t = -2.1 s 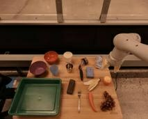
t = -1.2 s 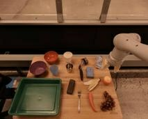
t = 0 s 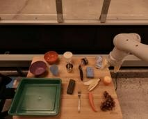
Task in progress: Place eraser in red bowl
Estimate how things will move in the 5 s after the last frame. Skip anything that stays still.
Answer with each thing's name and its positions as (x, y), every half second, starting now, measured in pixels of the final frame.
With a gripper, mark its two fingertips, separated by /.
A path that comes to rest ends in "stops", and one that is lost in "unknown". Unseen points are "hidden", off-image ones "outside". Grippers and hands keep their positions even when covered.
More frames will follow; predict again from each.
black eraser: (71, 87) (71, 87) (71, 87) (71, 87) (71, 87) (71, 87) (71, 87) (71, 87) (72, 87) (73, 85) (71, 78)
robot's right gripper: (103, 69)/(117, 71) (96, 68)/(110, 68) (79, 72)/(92, 68) (72, 77)/(84, 73) (70, 79)/(83, 75) (69, 82)/(80, 79) (67, 83)/(79, 80) (66, 84)/(78, 81) (68, 86)/(79, 83) (72, 84)/(75, 83) (75, 77)/(76, 76)

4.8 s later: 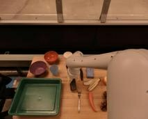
black eraser: (73, 84) (68, 70) (62, 56) (59, 49) (57, 48) (55, 48) (53, 48) (52, 48) (49, 48) (48, 49) (48, 49)
robot's right gripper: (74, 81)/(75, 81) (76, 69)/(77, 69) (66, 52)/(67, 52) (61, 46)/(62, 46) (61, 45)/(62, 45) (57, 46)/(58, 46) (56, 46)/(57, 46) (56, 46)/(56, 46) (50, 47)/(52, 48) (50, 48)/(52, 48) (47, 47)/(55, 48)

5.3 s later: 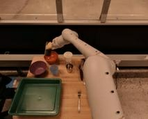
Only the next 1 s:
black eraser: (48, 49) (50, 56) (47, 57)

